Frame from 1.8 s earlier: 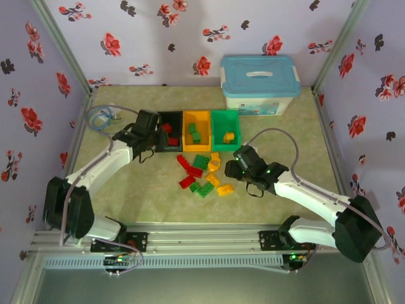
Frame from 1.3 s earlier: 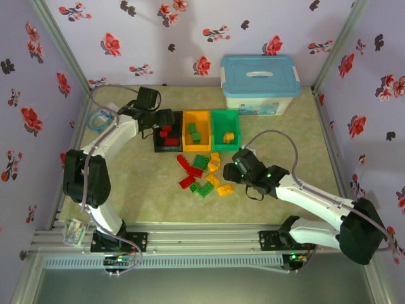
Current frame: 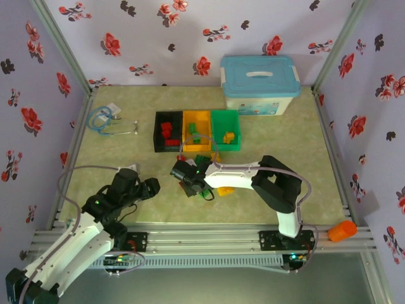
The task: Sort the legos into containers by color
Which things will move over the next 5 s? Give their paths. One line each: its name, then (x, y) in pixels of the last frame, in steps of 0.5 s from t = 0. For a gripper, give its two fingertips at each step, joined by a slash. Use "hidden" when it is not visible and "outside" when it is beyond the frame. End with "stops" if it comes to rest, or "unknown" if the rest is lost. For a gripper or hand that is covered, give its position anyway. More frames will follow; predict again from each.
rectangular red brick: (187, 182) (187, 182) (187, 182) (187, 182) (187, 182) hidden hidden hidden (157, 164) (147, 189) hidden
robot's left gripper: (143, 188)/(157, 183) (142, 188)/(156, 184) (146, 191)/(159, 188) (156, 189)/(170, 188) (171, 182)/(185, 184) (179, 182)/(191, 184) (182, 180)/(188, 182) (172, 160)/(178, 161) (156, 129)/(160, 129) (141, 152)/(158, 148) (140, 192)/(159, 186)
robot's right gripper: (191, 188)/(199, 184) (188, 168)/(195, 165) (195, 130)/(203, 129) (190, 116)/(211, 113) (218, 160)/(237, 159) (230, 166)/(248, 167) (231, 167)/(249, 169) (230, 167)/(248, 169) (226, 169)/(243, 170) (224, 173)/(241, 174) (217, 178)/(234, 178)

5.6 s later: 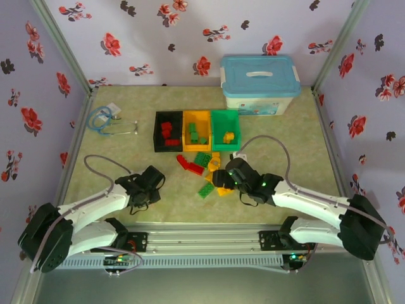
narrow red brick: (183, 162) (183, 162) (183, 162) (183, 162) hidden (183, 162) hidden (175, 132) stops
robot's left gripper: (147, 198)/(153, 196) (152, 156)/(157, 154) (155, 123)/(171, 120) (148, 145)/(164, 142) (138, 183)/(152, 179) (138, 185)/(152, 182) (141, 186)/(154, 183) (157, 184)/(173, 184) (182, 172)/(200, 174) (190, 165)/(207, 169) (189, 170)/(199, 173)
robot's right gripper: (217, 175)/(234, 175) (218, 174)/(235, 174) (224, 173)/(242, 174) (210, 172)/(227, 169) (181, 164)/(192, 159) (179, 160)/(182, 159) (158, 121)/(168, 118) (166, 119)/(186, 113) (216, 147)/(235, 145) (234, 155)/(254, 155) (236, 157)/(255, 159)

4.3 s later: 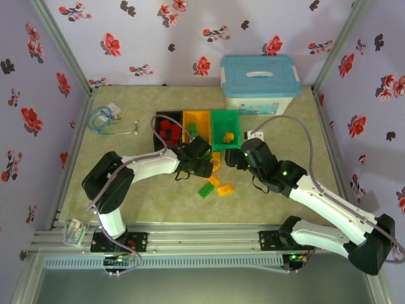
rectangular red brick: hidden (194, 173) (190, 172) hidden (168, 134) stops
robot's left gripper: (190, 166)/(207, 170) (187, 168)/(202, 173) (186, 167)/(191, 168) (158, 130)/(164, 130) (154, 115)/(173, 113) (150, 146)/(167, 145) (146, 169)/(162, 167) stops
robot's right gripper: (231, 151)/(250, 151) (236, 157)/(255, 158) (237, 157)/(255, 159) (227, 163)/(245, 164) (225, 168)/(243, 168) (220, 179)/(236, 178) (196, 185)/(208, 186) (194, 184)/(206, 187) (201, 184)/(212, 188) (198, 182)/(208, 185) (192, 186)/(206, 189)

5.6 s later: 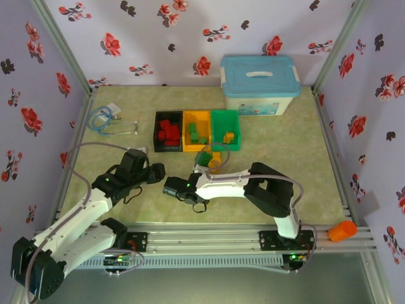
yellow brick: hidden hidden (213, 180) (213, 180) (213, 180) (213, 180) hidden hidden (221, 138) stops
robot's left gripper: (146, 171)/(161, 168) (145, 171)/(161, 169) (144, 174)/(159, 171) (149, 177)/(164, 176) (156, 174)/(171, 173) (156, 172)/(171, 171) (154, 173)/(169, 172) (154, 175)/(169, 174) (163, 175)/(179, 176) (184, 159)/(195, 160) (188, 155)/(196, 156)
robot's right gripper: (193, 189)/(205, 192) (196, 186)/(201, 186) (198, 126)/(203, 127) (196, 119)/(214, 118) (214, 176)/(230, 172) (209, 182)/(220, 178) (208, 156)/(212, 154) (212, 128)/(229, 126) (221, 140)/(239, 139) (232, 167)/(248, 168) (235, 168)/(250, 171)

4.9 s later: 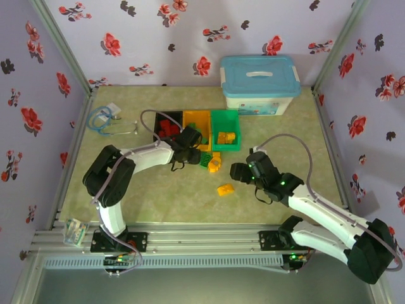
flat dark green lego plate: (200, 158) (200, 159) (195, 166) (189, 172) hidden hidden hidden hidden hidden (196, 140) (195, 141)
robot's left gripper: (188, 156)/(196, 157) (189, 155)/(196, 156) (182, 167)/(189, 168) (176, 162)/(189, 164) (182, 170)/(194, 173) (185, 171)/(191, 172) (191, 144)/(197, 146) (192, 127)/(198, 128) (191, 129)/(205, 132) (185, 114)/(202, 117) (179, 142)/(194, 146)
robot's right gripper: (235, 168)/(250, 170) (234, 169)/(249, 171) (233, 169)/(248, 172) (230, 170)/(245, 172) (230, 170)/(245, 172) (231, 173)/(245, 175) (232, 175)/(246, 177) (236, 176)/(249, 179) (237, 178)/(250, 181) (237, 178)/(251, 181) (227, 180)/(243, 182)

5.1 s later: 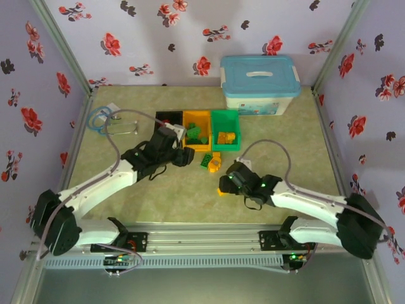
yellow brick: (225, 189) hidden hidden hidden hidden hidden hidden (221, 125) stops
robot's left gripper: (176, 147)/(191, 151) (163, 165)/(178, 168) (161, 168)/(175, 170) (160, 167)/(175, 169) (159, 168)/(173, 170) (159, 175)/(173, 176) (158, 178)/(172, 180) (158, 179)/(172, 181) (174, 173)/(189, 176) (191, 168)/(205, 173) (197, 163)/(209, 168)
robot's right gripper: (224, 182)/(241, 183) (218, 187)/(234, 184) (219, 191)/(234, 187) (219, 190)/(232, 188) (216, 176)/(227, 174) (222, 137)/(233, 138) (217, 125)/(229, 126) (215, 121)/(232, 122) (222, 141)/(239, 143) (233, 154)/(250, 156) (237, 157)/(254, 160)

